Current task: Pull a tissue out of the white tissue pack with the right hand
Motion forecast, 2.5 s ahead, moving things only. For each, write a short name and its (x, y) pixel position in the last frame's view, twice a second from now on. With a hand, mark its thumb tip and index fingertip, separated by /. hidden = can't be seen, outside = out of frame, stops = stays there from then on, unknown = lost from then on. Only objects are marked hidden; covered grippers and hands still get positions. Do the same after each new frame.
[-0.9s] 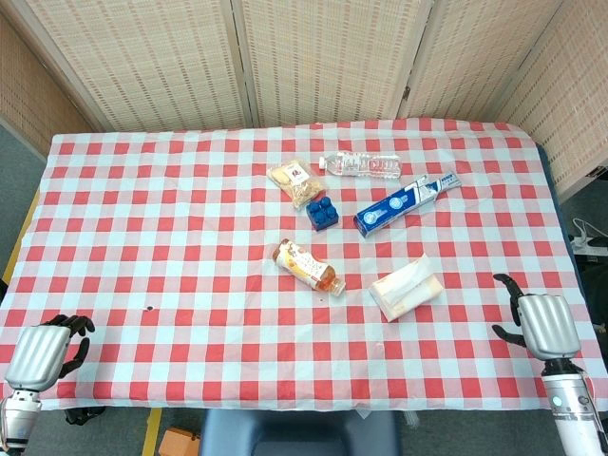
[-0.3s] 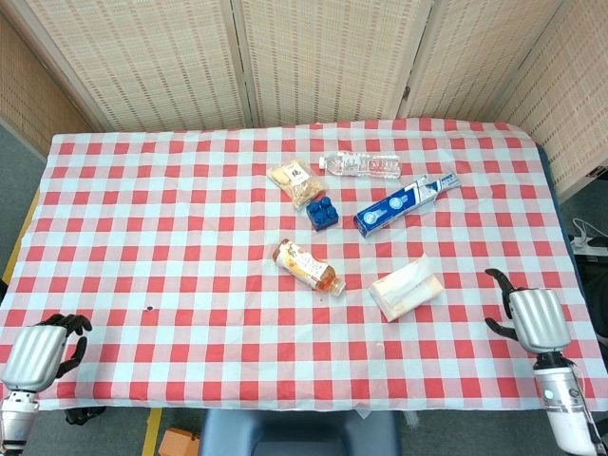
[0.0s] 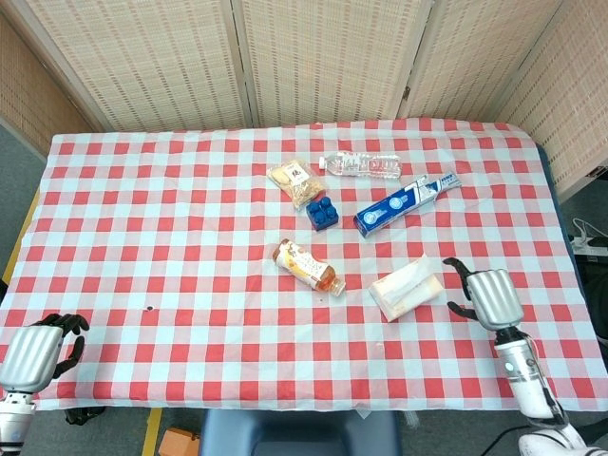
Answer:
white tissue: (405, 278) (405, 278) (404, 277) (410, 275) (430, 275) (465, 288)
right hand: (448, 303)/(443, 261) (423, 290)/(417, 252) (413, 277)/(409, 262) (431, 265)/(428, 262) (464, 261)/(461, 258) (504, 282)/(502, 278)

